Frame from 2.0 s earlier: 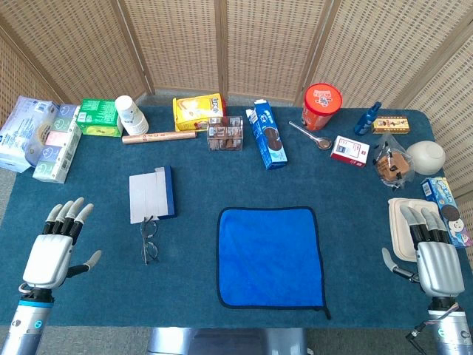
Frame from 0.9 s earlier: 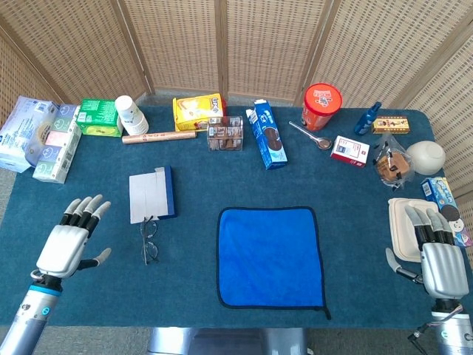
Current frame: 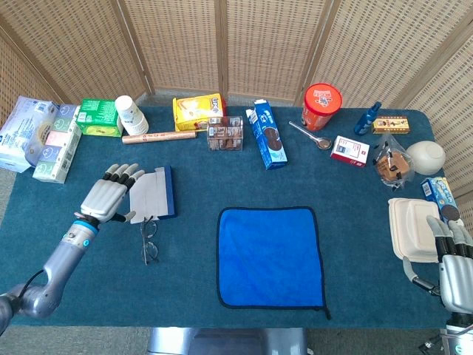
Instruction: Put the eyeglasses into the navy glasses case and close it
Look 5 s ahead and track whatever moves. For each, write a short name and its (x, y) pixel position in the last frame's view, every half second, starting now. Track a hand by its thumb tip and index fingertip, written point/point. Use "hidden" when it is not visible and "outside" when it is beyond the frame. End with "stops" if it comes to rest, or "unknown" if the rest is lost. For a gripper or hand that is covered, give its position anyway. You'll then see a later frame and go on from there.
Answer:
navy glasses case with grey lining: (152, 195) (152, 195) (159, 200) (174, 206) (175, 206) (176, 206) (176, 206) (170, 214) (163, 229) stops
thin-framed eyeglasses: (149, 240) (149, 240) (154, 242) (162, 247) (162, 247) (162, 247) (162, 247) (162, 254) (160, 259) stops
left robot hand: (135, 212)/(143, 172) (155, 206)/(166, 169) (176, 211)/(190, 172) (189, 209)/(204, 170) (185, 207)/(195, 169) (192, 203)/(200, 167) (188, 204)/(199, 168) (175, 211)/(186, 175) (155, 226)/(163, 189) (146, 224)/(153, 181) (150, 234)/(151, 208)
right robot hand: (405, 257)/(428, 216) (412, 258)/(438, 217) (421, 261)/(448, 221) (425, 263)/(453, 223) (425, 264)/(454, 224) (430, 267)/(461, 228) (434, 268)/(466, 229) (432, 269)/(463, 230) (432, 271)/(464, 231) (430, 271)/(463, 231) (424, 268)/(454, 227)

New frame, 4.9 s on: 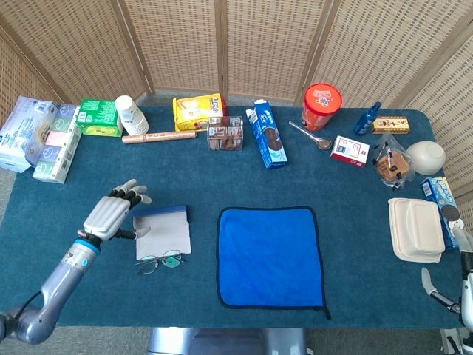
thin-framed eyeglasses: (160, 262) (160, 262) (160, 262) (160, 262) (160, 262) (160, 262) (160, 262) (159, 260) (159, 254) (157, 250) (157, 250)
left robot hand: (149, 229)/(151, 201) (152, 256)/(153, 234) (157, 265)/(154, 247) (159, 265)/(158, 249) (161, 265)/(158, 251) (161, 264)/(158, 252) (160, 263)/(157, 255) (159, 260)/(155, 255) (158, 253)/(154, 249) (156, 241)/(150, 240) (157, 236)/(154, 230)
right robot hand: (424, 268)/(455, 227) (422, 268)/(452, 227) (426, 271)/(457, 230) (432, 272)/(465, 231) (438, 274)/(472, 234) (440, 275)/(472, 237) (448, 278)/(472, 240) (449, 279)/(472, 242) (451, 281)/(472, 243) (451, 280)/(472, 243) (446, 279)/(472, 241)

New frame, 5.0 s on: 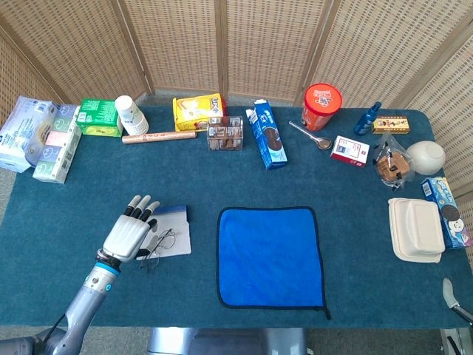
left robot hand: (157, 236)/(154, 230) (163, 265)/(166, 246) (162, 261)/(163, 239) (157, 262)/(158, 241) (159, 267)/(160, 246) (156, 274)/(159, 253) (149, 272)/(153, 253) (151, 278)/(154, 261) (145, 269)/(146, 251) (144, 261)/(146, 243) (148, 253)/(148, 238)

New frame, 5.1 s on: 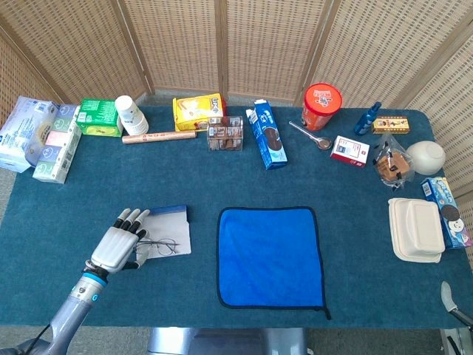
thin-framed eyeglasses: (156, 247) (156, 247) (156, 247) (157, 245) (159, 239) (159, 239) (160, 235) (161, 229) (160, 228) (160, 228) (162, 224)
left robot hand: (147, 251)/(147, 237) (154, 248)/(154, 234) (152, 266)/(152, 251) (153, 259)/(152, 245) (157, 254)/(156, 240) (158, 260)/(158, 245) (162, 250)/(160, 236) (162, 247)/(160, 232) (160, 251)/(160, 235) (149, 250)/(149, 235) (157, 236)/(156, 221)
right robot hand: (445, 282)/(472, 243) (448, 282)/(472, 243) (443, 280)/(472, 241) (449, 284)/(472, 245) (453, 286)/(472, 248) stops

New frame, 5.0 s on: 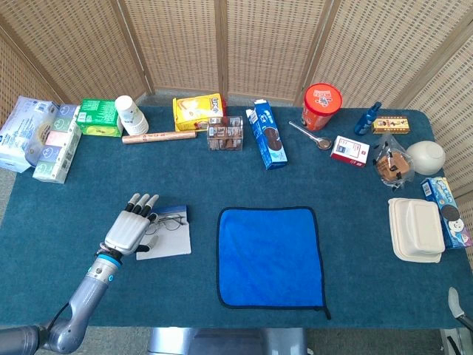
navy glasses case with grey lining: (162, 232) (162, 232) (162, 232) (161, 231) (160, 231) (160, 231) (160, 231) (160, 231) (161, 231) (165, 239) (166, 251)
thin-framed eyeglasses: (162, 224) (162, 224) (162, 223) (160, 220) (160, 220) (161, 219) (161, 218) (162, 218) (163, 218) (166, 226) (168, 238)
left robot hand: (157, 236)/(156, 221) (158, 238)/(157, 223) (153, 240)/(154, 224) (155, 232)/(154, 218) (161, 236)/(159, 221) (168, 235)/(166, 219) (170, 232)/(170, 217) (167, 231)/(170, 203) (172, 216)/(174, 198) (182, 222)/(186, 204) (186, 233)/(191, 216)

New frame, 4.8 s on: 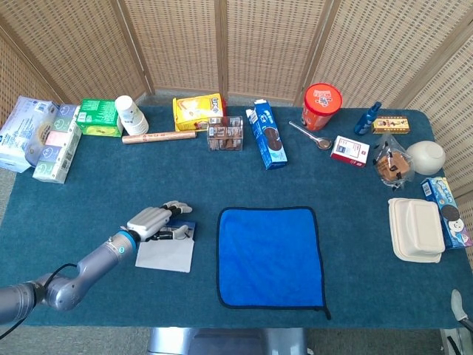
navy glasses case with grey lining: (166, 246) (166, 260) (165, 263) (165, 269) (163, 277) (161, 286) (158, 294) (156, 300) (155, 303) stops
thin-framed eyeglasses: (168, 232) (168, 248) (167, 251) (167, 256) (165, 264) (164, 273) (162, 280) (159, 285) (157, 289) stops
left robot hand: (187, 226)/(191, 209) (184, 244)/(191, 226) (185, 249)/(193, 230) (187, 256)/(195, 237) (184, 265)/(193, 245) (183, 274)/(192, 254) (181, 281)/(191, 261) (176, 286)/(185, 266) (174, 290)/(183, 270) (174, 292)/(183, 272) (169, 290)/(178, 267)

